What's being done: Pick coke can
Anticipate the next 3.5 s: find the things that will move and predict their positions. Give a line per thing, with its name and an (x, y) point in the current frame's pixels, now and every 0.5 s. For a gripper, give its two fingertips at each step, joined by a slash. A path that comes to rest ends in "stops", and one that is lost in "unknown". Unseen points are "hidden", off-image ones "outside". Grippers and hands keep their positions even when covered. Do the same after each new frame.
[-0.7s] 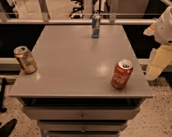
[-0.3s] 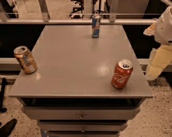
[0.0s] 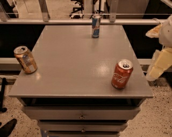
red coke can: (122, 74) (122, 74) (122, 74) (122, 74) (122, 74) (122, 74) (124, 65) (126, 57)
robot gripper: (149, 79)/(146, 35) (146, 81)/(148, 42) (133, 83)/(140, 49) (122, 87)/(129, 55) (115, 85)/(122, 61) (112, 80)/(119, 65) (114, 71)/(121, 57) (115, 63)/(122, 49)

